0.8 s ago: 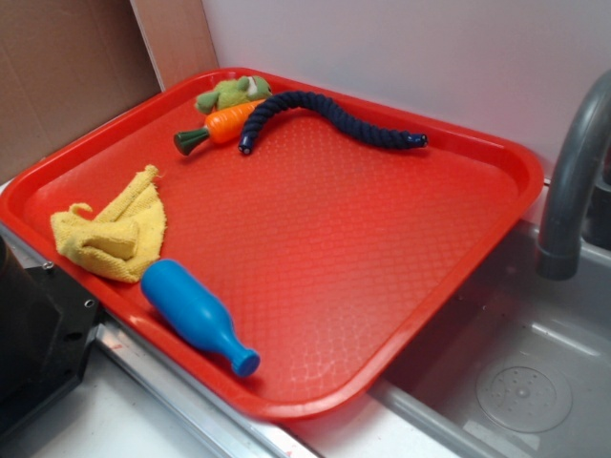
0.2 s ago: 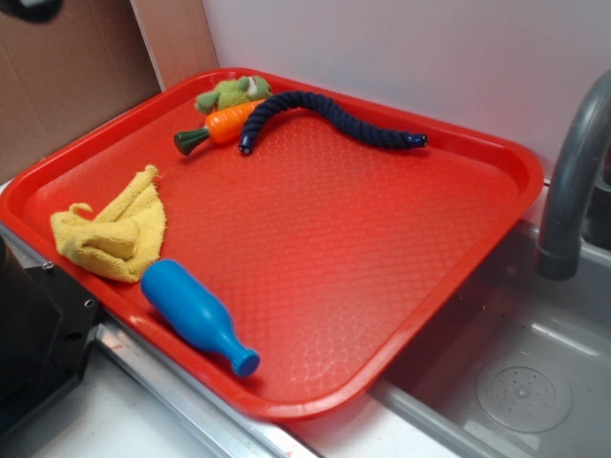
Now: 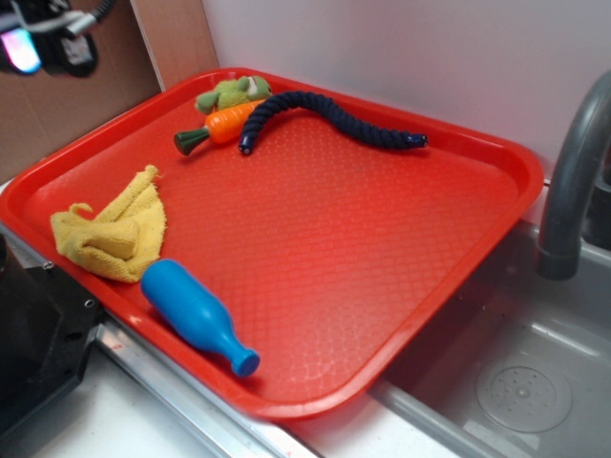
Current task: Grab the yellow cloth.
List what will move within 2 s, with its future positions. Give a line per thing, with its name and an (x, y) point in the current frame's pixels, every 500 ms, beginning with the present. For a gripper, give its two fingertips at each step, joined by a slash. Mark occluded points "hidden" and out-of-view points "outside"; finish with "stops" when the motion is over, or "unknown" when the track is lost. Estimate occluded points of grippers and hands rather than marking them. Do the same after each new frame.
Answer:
yellow cloth: (114, 231) (114, 231) (117, 233) (120, 234) (128, 222)
robot's right gripper: (37, 79)/(84, 82) (67, 146)/(111, 152) (55, 229)/(97, 244) (98, 246)/(125, 273) (107, 244)/(122, 260)

